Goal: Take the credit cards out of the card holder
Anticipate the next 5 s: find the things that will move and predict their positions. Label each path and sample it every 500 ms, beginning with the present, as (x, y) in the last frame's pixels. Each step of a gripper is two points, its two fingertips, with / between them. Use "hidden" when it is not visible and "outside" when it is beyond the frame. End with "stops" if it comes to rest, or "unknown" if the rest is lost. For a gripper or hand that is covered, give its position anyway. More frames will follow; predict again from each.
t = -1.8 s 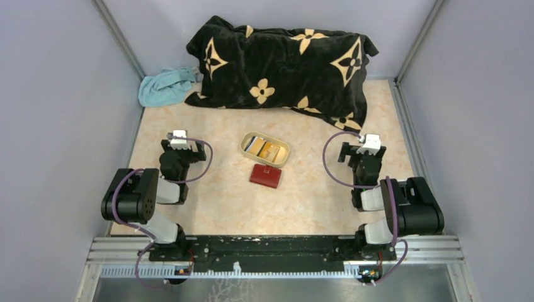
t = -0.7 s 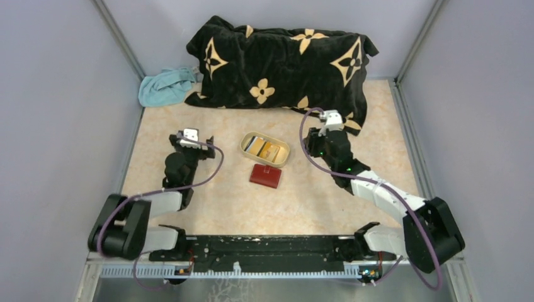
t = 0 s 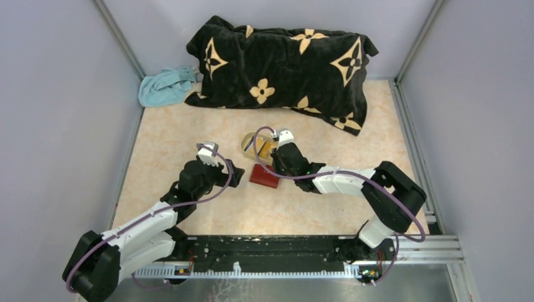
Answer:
red card holder: (265, 176) (264, 177) (263, 179) (260, 184) (264, 185) (278, 169) (278, 174) (277, 177) (277, 178) stops
robot's left gripper: (224, 166)/(242, 169) (220, 173)/(238, 175) (236, 180)/(236, 180) (244, 190)/(244, 190) (245, 189)/(249, 190) (229, 180)/(242, 182) (219, 181)/(234, 182) (234, 178)/(238, 178) (261, 166)/(268, 174) (269, 174)/(273, 183) (275, 174)/(278, 180)
robot's right gripper: (272, 165)/(272, 165) (281, 159)/(281, 159) (256, 168)/(271, 162) (258, 181)/(266, 177) (268, 177)/(268, 177) (289, 159)/(289, 159) (264, 179)/(274, 173) (281, 168)/(288, 167) (279, 175)/(279, 175) (276, 182)/(276, 182) (279, 183)/(279, 183)

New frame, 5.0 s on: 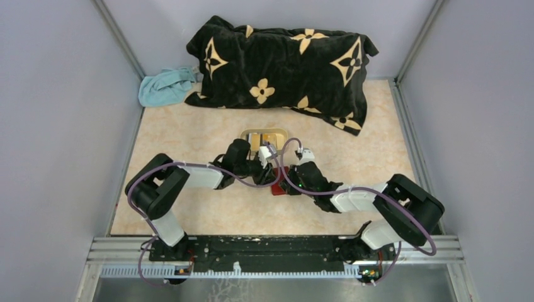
robot's left gripper: (275, 174)/(277, 180) (281, 176)/(281, 176) (279, 176)/(279, 176) (263, 160)/(273, 170) (259, 155)/(273, 167) (261, 160)/(274, 172) (263, 164)/(276, 177) (265, 167)/(277, 181) (272, 172)/(281, 189) (271, 169)/(281, 187) (271, 166)/(280, 184)
robot's right gripper: (280, 183)/(280, 183) (285, 183)/(285, 183) (284, 185)/(284, 185) (288, 201)/(288, 201) (294, 195)/(294, 195) (297, 193)/(297, 193) (289, 196)/(289, 196) (296, 190)/(296, 190) (285, 183)/(285, 183) stops

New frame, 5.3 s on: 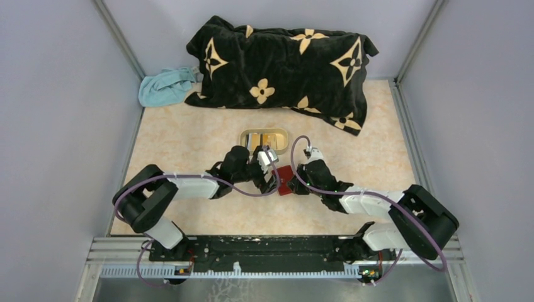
robot's left gripper: (271, 165)/(280, 183) (271, 164)/(280, 182) (274, 170)/(281, 189) (277, 170)/(283, 187) (280, 174)/(283, 180) (282, 178)/(282, 178) (270, 171)/(279, 189) (271, 169)/(279, 188) (281, 176)/(285, 196) (284, 176)/(287, 194) (284, 180)/(286, 191)

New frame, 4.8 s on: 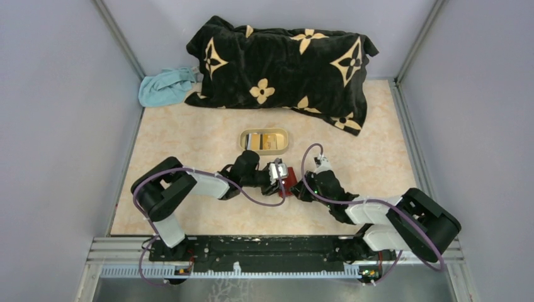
red card holder: (286, 182) (287, 182) (287, 183) (286, 183) (283, 183) (276, 183) (276, 183) (275, 183) stops
robot's left gripper: (285, 180)/(286, 189) (285, 180)/(287, 190) (287, 182)/(287, 182) (283, 184)/(283, 184) (278, 183)/(278, 183) (275, 177)/(275, 177) (273, 179)/(273, 179) stops
robot's right gripper: (290, 188)/(290, 188) (293, 189)/(293, 189) (293, 189)/(293, 189) (292, 189)/(292, 189) (291, 188)/(291, 188) (296, 184)/(301, 185) (303, 186)/(313, 186) (293, 185)/(303, 184) (274, 185)/(284, 182) stops

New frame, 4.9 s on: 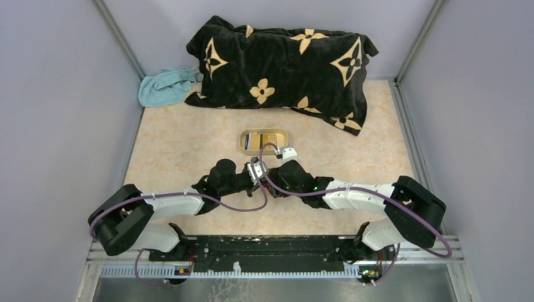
red card holder: (272, 183) (270, 179) (269, 179) (266, 183) (263, 199) (265, 195) (266, 186) (268, 179) stops
robot's left gripper: (270, 179)/(270, 179) (268, 179)/(268, 179) (261, 183)/(261, 183) (246, 180)/(251, 184) (236, 171)/(252, 176) (232, 171)/(244, 172) (228, 173)/(241, 174) (233, 175)/(244, 175) (257, 168)/(257, 168) (255, 181)/(255, 181) (252, 187)/(252, 187)
robot's right gripper: (270, 186)/(281, 183) (279, 178)/(288, 177) (283, 176)/(285, 175) (285, 179)/(285, 179) (285, 195)/(285, 195) (286, 193)/(286, 193) (286, 181)/(289, 183) (288, 174)/(294, 175) (287, 168)/(287, 168) (267, 170)/(267, 170) (265, 177)/(267, 176)

